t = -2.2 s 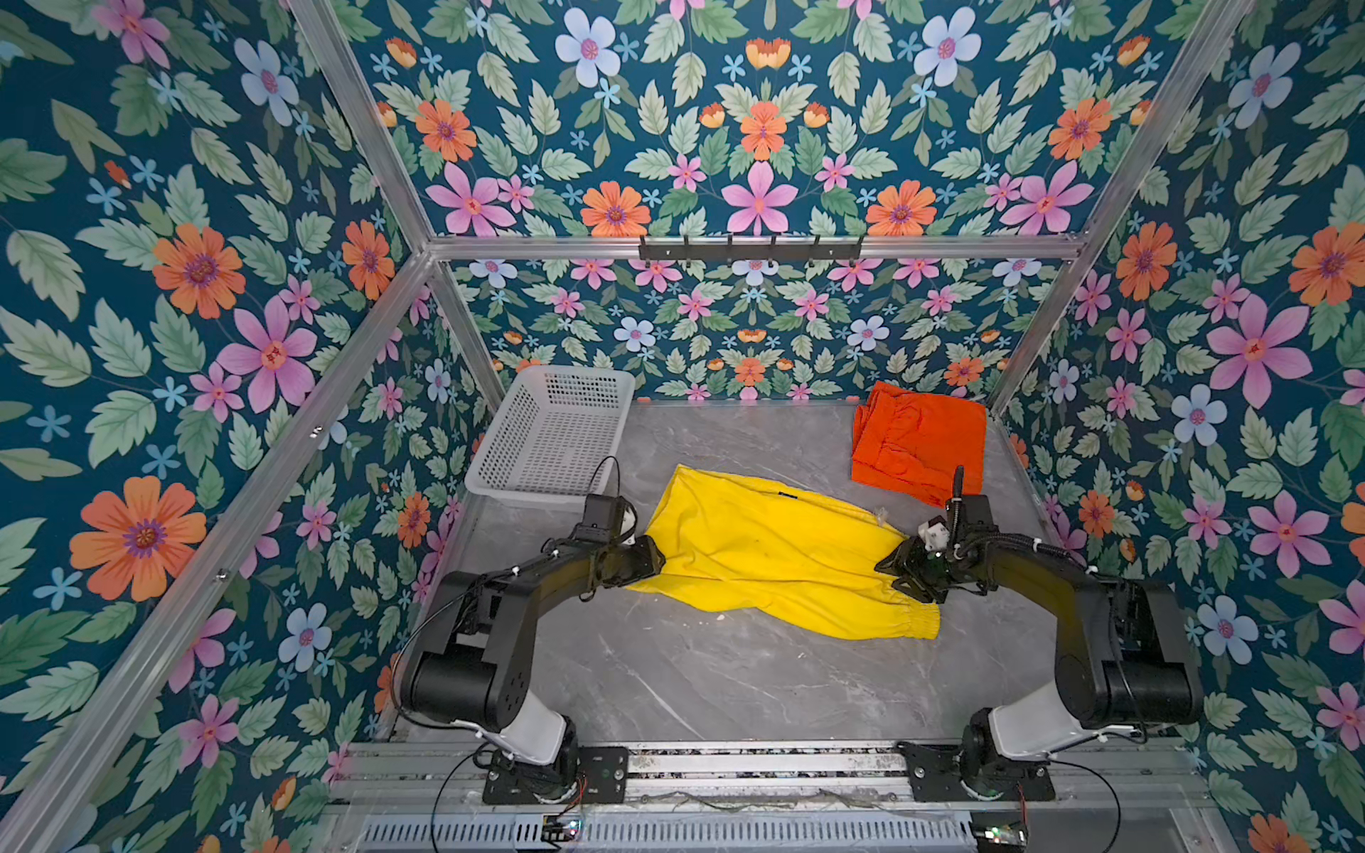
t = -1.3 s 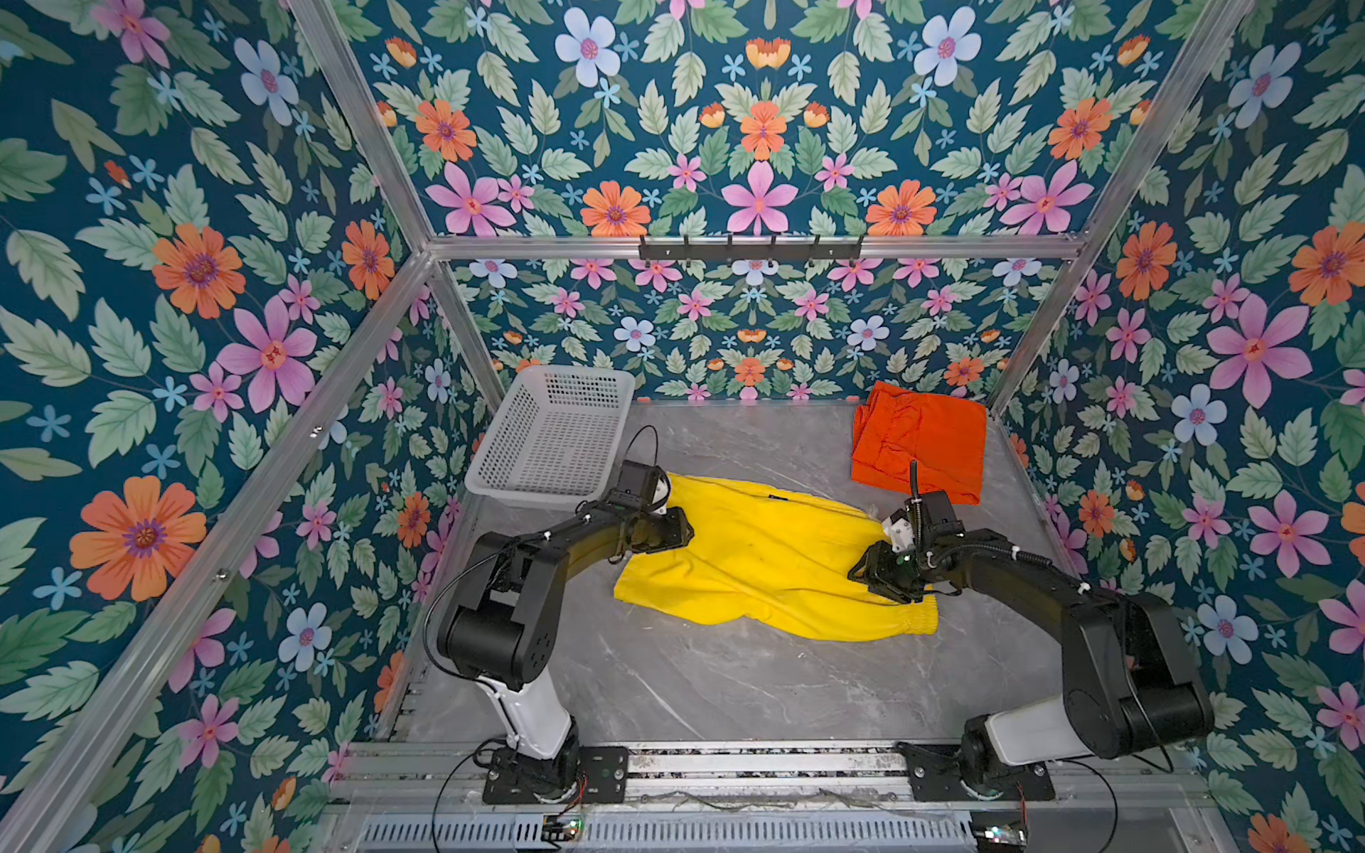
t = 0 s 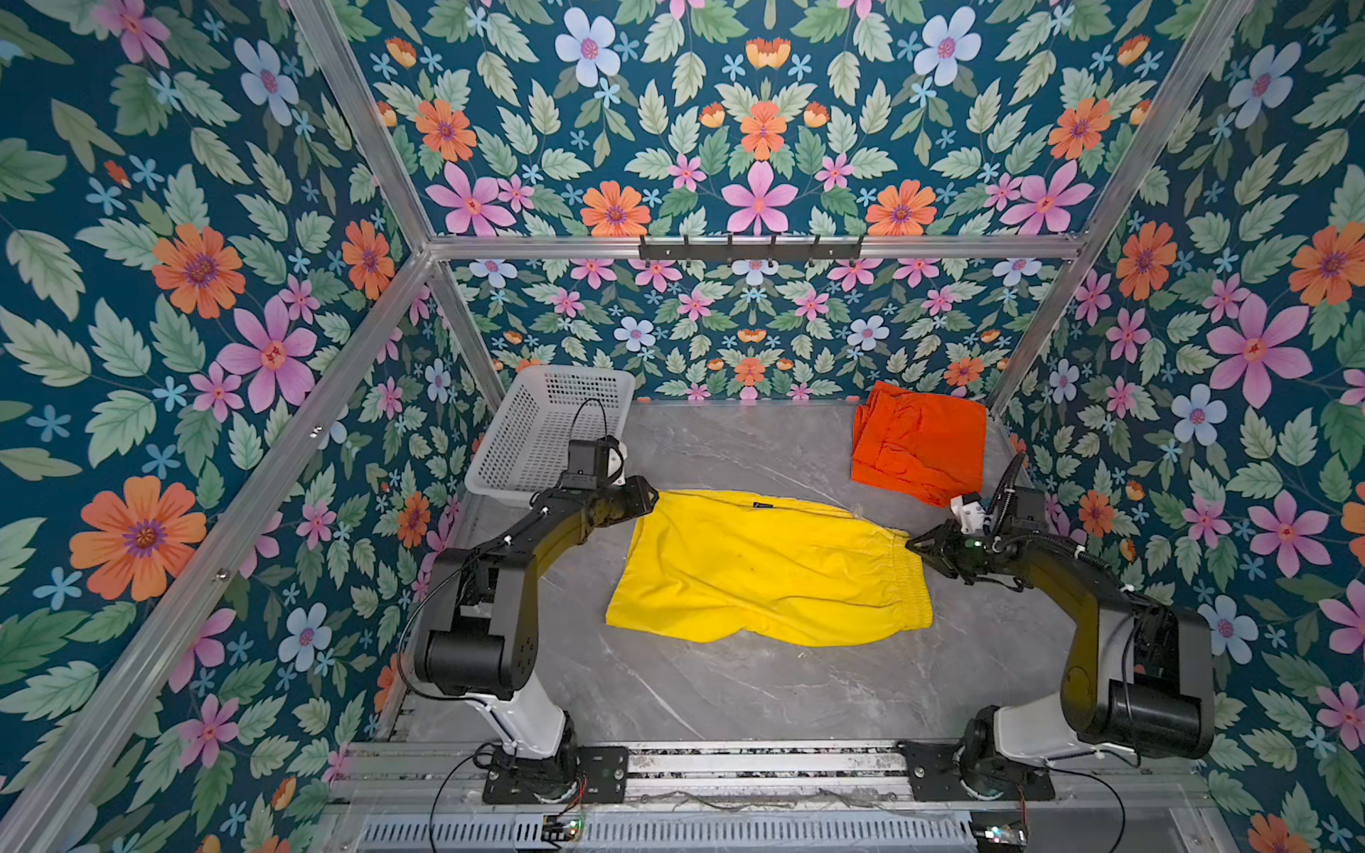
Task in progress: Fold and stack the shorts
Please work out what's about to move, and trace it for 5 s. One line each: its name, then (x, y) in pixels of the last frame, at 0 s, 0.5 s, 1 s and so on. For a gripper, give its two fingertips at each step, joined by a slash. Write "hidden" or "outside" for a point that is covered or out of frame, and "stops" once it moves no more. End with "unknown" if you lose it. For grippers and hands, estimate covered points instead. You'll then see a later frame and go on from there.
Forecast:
robot's left gripper: (639, 502)/(656, 496) (641, 512)/(658, 506) (650, 503)/(651, 503) (646, 485)/(646, 485) (643, 464)/(657, 459) (661, 550)/(676, 547) (649, 589)/(662, 584) (630, 600)/(646, 594) (684, 513)/(706, 516) (839, 512)/(855, 533) (882, 569)/(890, 600)
robot's right gripper: (909, 542)/(915, 548) (912, 523)/(912, 523) (917, 518)/(917, 518) (917, 528)/(917, 528) (923, 482)/(934, 497) (842, 538)/(859, 548) (849, 554)/(865, 566) (847, 548)/(862, 562) (900, 514)/(916, 528) (974, 542)/(981, 564) (977, 546)/(984, 570)

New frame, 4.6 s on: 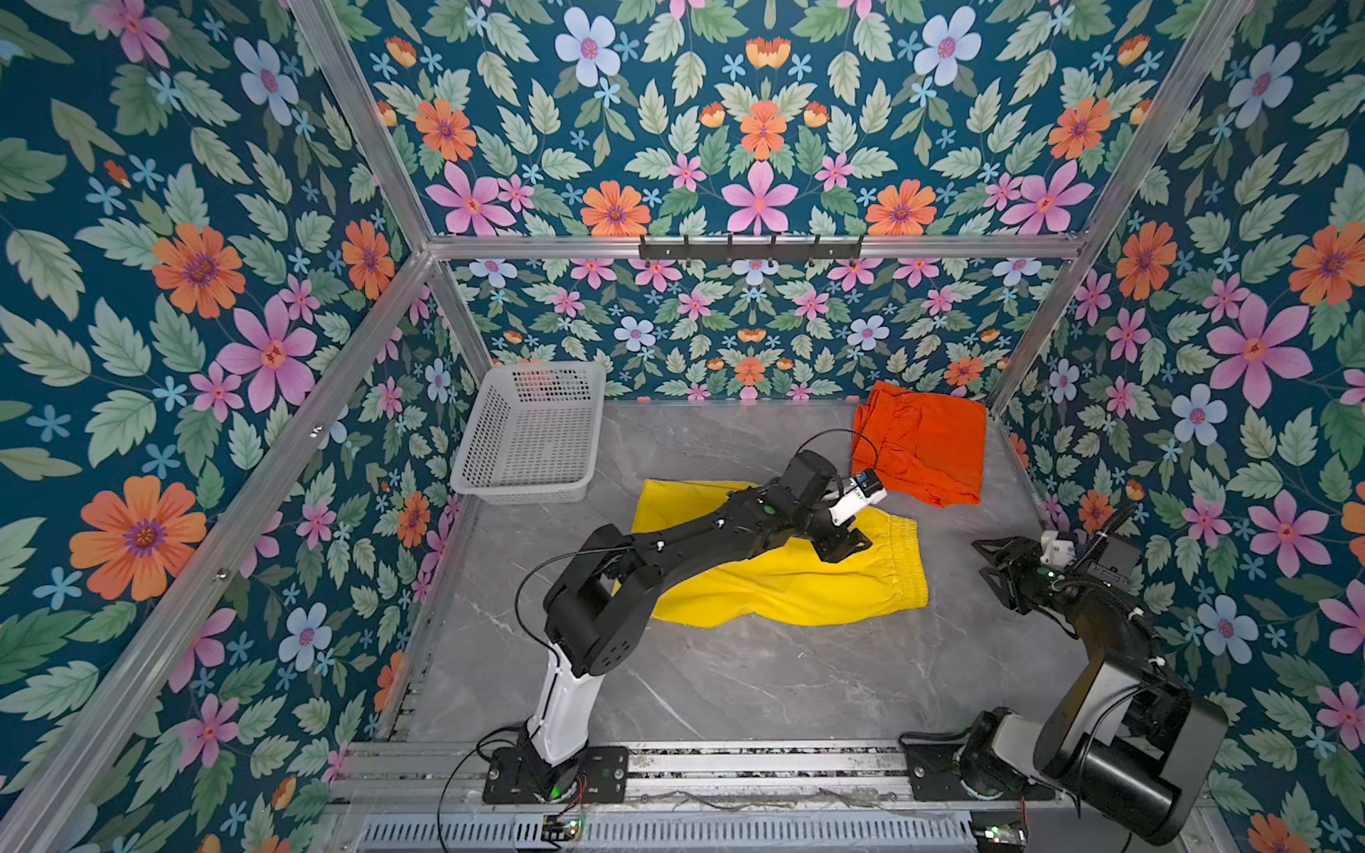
yellow shorts: (764, 552) (764, 552) (764, 554) (761, 554) (759, 554) (756, 554) (758, 554) (780, 553) (810, 553) (831, 556) (810, 561)
robot's left gripper: (853, 521)/(868, 544) (885, 575)/(892, 606) (880, 588)/(883, 603) (879, 585)/(879, 587) (879, 581)/(879, 582) (877, 579)/(877, 580) (879, 577)/(879, 578) (841, 529)/(854, 544) (717, 548)/(736, 547) (702, 562)/(720, 560) (728, 556)/(734, 555)
robot's right gripper: (977, 543)/(984, 565) (976, 548)/(982, 572) (953, 556)/(961, 583) (906, 564)/(913, 591) (903, 551)/(906, 579) (906, 539)/(908, 580) (883, 538)/(887, 576) (905, 536)/(907, 542) (931, 522)/(936, 526) (920, 495)/(927, 497) (833, 505)/(840, 504)

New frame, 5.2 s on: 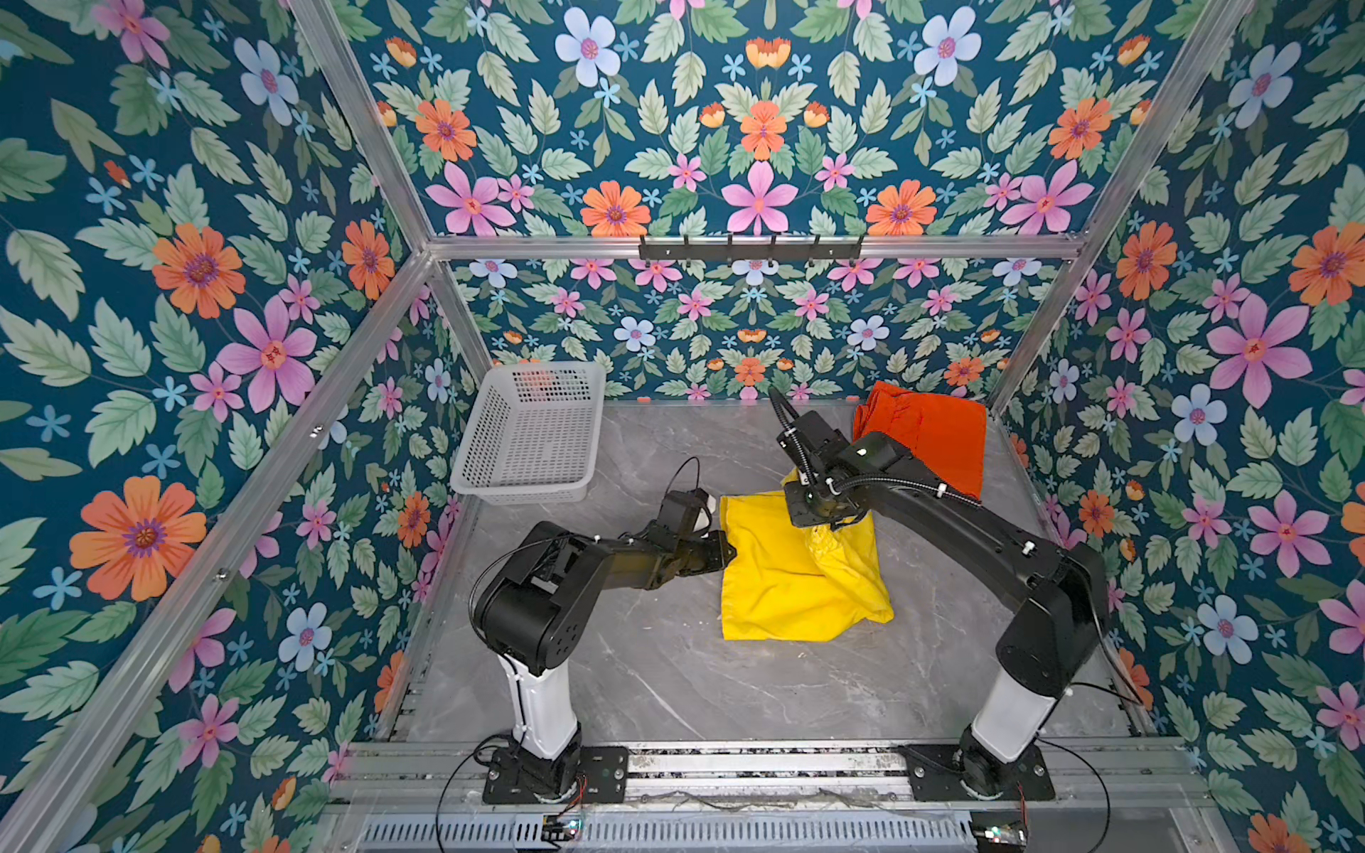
yellow shorts: (802, 563) (796, 567) (793, 565) (793, 563) (795, 561) (794, 561) (797, 560) (817, 545) (835, 523) (842, 473) (833, 434)
robot's left gripper: (730, 555)/(734, 554) (732, 554)/(735, 553) (695, 540)/(717, 534) (722, 551)/(745, 546) (717, 565)/(736, 561) (698, 569)/(725, 559) (718, 586)/(742, 572) (753, 580)/(766, 572) (781, 545)/(784, 543) (793, 516)/(797, 514) (779, 506)/(783, 504)
robot's right gripper: (802, 508)/(810, 507) (756, 535)/(763, 534) (721, 531)/(754, 529) (840, 527)/(870, 542) (844, 545)/(865, 563) (841, 551)/(861, 568) (840, 555)/(858, 570) (847, 561)/(849, 563) (861, 510)/(861, 510) (851, 440)/(852, 440) (836, 394)/(837, 394)

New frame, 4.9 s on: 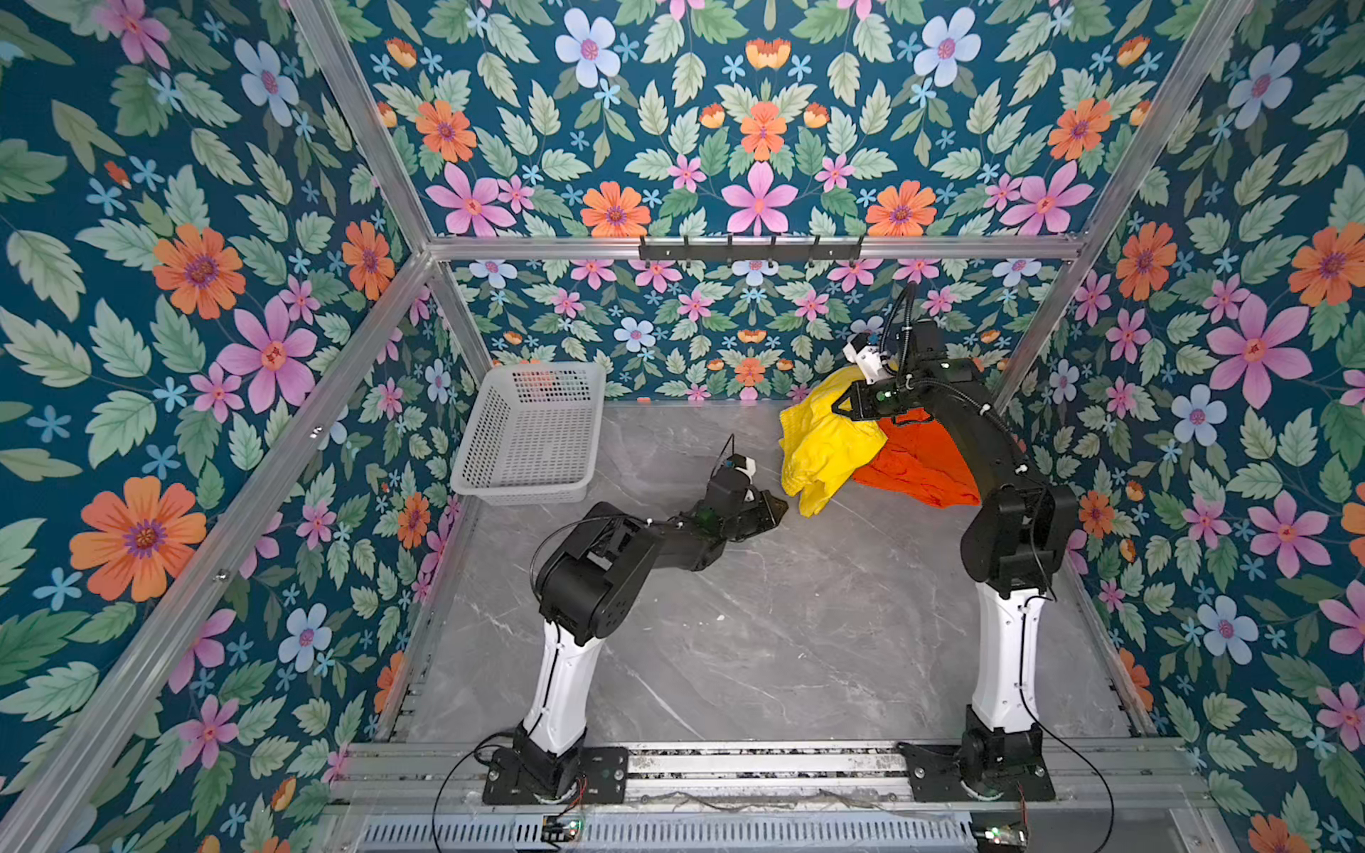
yellow shorts: (827, 437) (854, 423) (870, 420) (884, 418) (906, 430) (914, 435) (915, 439) stops
robot's left gripper: (782, 507)/(786, 505) (769, 506)/(774, 504) (769, 508)/(773, 506) (768, 506)/(773, 504) (768, 514)/(773, 512) (766, 515)/(772, 513) (762, 512)/(769, 509) (740, 503)/(757, 499) (605, 507)/(657, 496) (529, 553)/(584, 537) (521, 522)/(574, 509)
robot's right gripper: (836, 402)/(837, 402) (862, 378)/(863, 378) (890, 373)/(890, 373) (907, 378)/(908, 378) (944, 414)/(944, 415) (963, 429)/(985, 445) (919, 411)/(944, 419) (908, 444)/(933, 452) (935, 465)/(984, 475) (921, 538)/(969, 545) (908, 521)/(955, 523)

